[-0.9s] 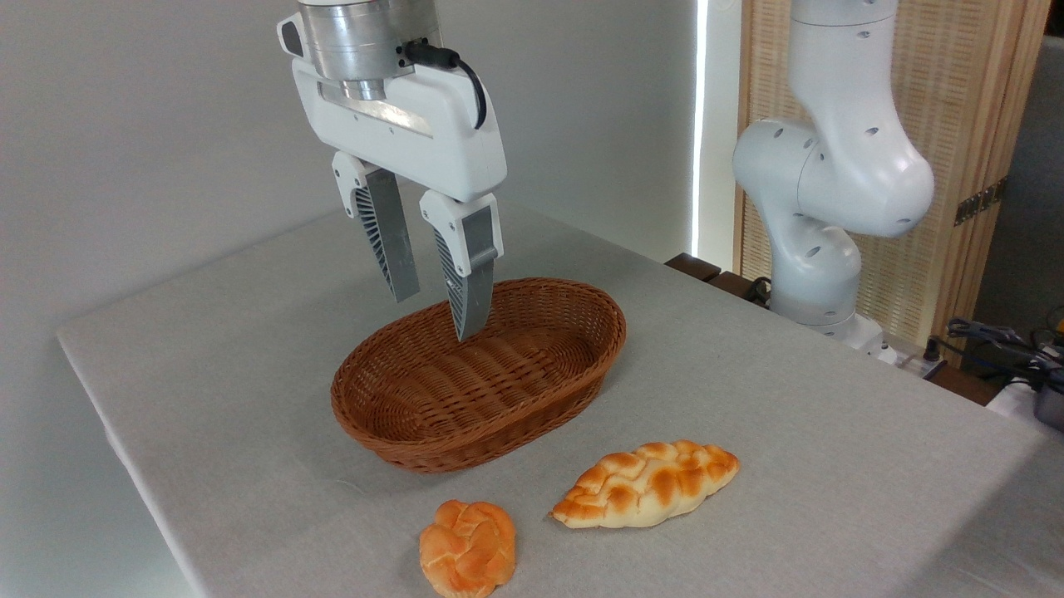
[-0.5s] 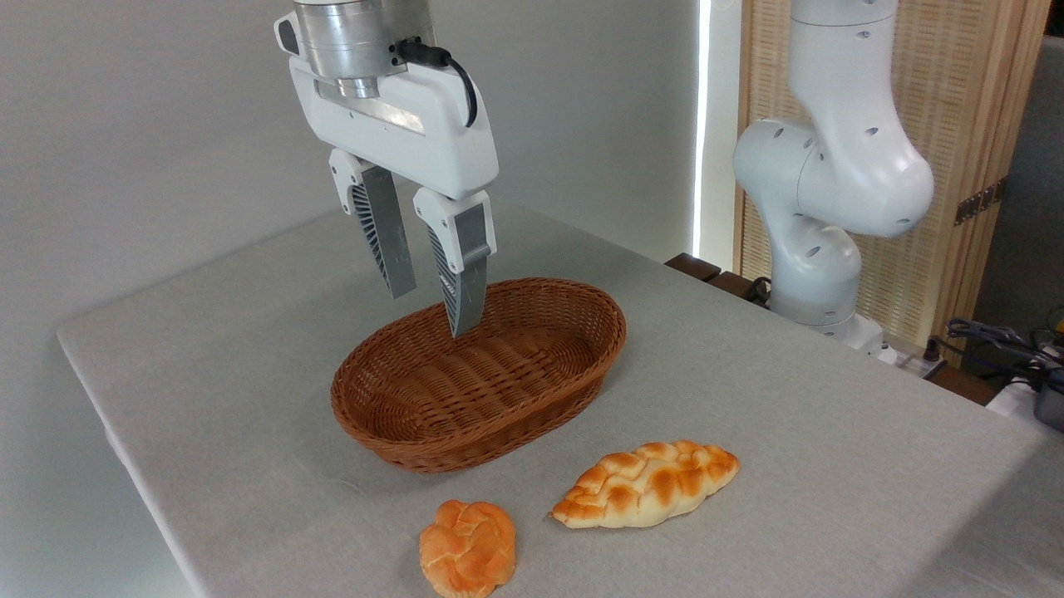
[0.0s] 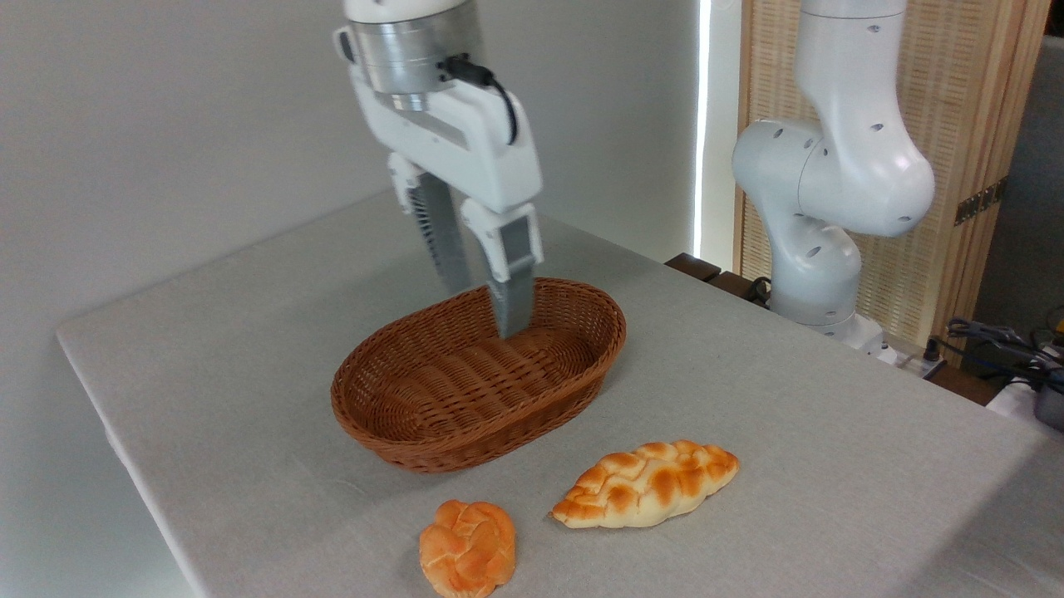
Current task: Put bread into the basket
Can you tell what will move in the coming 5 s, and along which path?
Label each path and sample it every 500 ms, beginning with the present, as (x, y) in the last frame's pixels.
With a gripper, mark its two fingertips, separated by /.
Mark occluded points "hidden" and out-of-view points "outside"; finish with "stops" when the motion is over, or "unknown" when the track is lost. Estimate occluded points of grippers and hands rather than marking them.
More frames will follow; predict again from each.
long braided bread: (647, 485) (647, 485) (647, 485) (647, 485) (647, 485) (647, 485) (639, 477) (628, 464) (524, 377) (446, 351) (427, 359)
robot gripper: (459, 292)/(514, 332) (570, 360)/(620, 409) (613, 407)/(662, 461) (636, 435)/(686, 493) (645, 448)/(693, 506) (639, 454)/(684, 512) (631, 451)/(671, 502) (622, 441)/(655, 481) (522, 351)/(555, 390) (441, 329)/(470, 362) (421, 336)/(454, 370)

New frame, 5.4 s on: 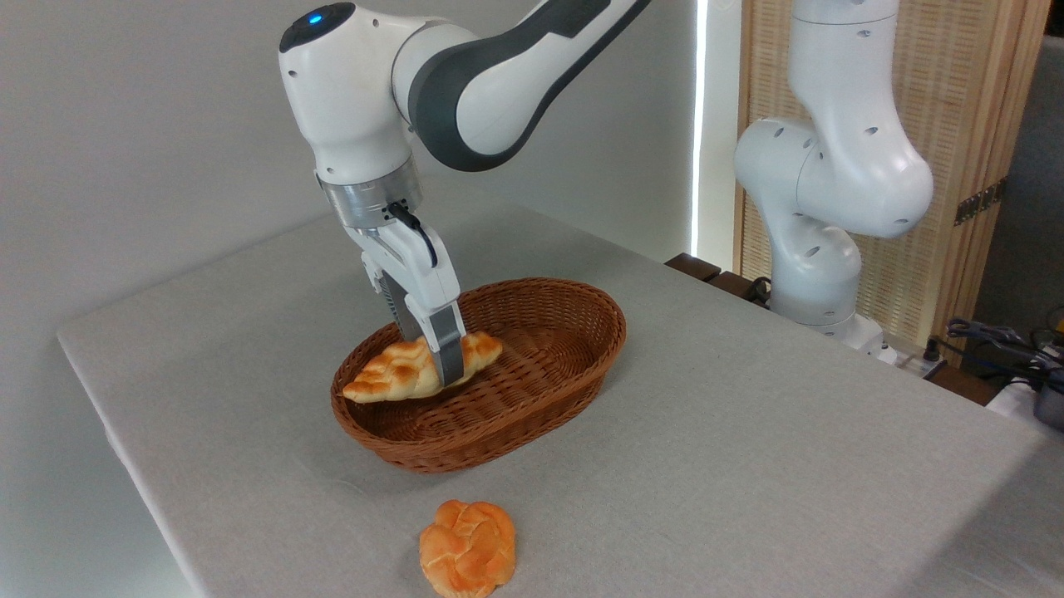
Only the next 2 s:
long braided bread: (422, 367) (431, 390) stops
robot gripper: (416, 342)/(452, 380) (396, 332)/(437, 369) (402, 267)/(452, 309) (397, 272)/(451, 313) (394, 274)/(450, 316)

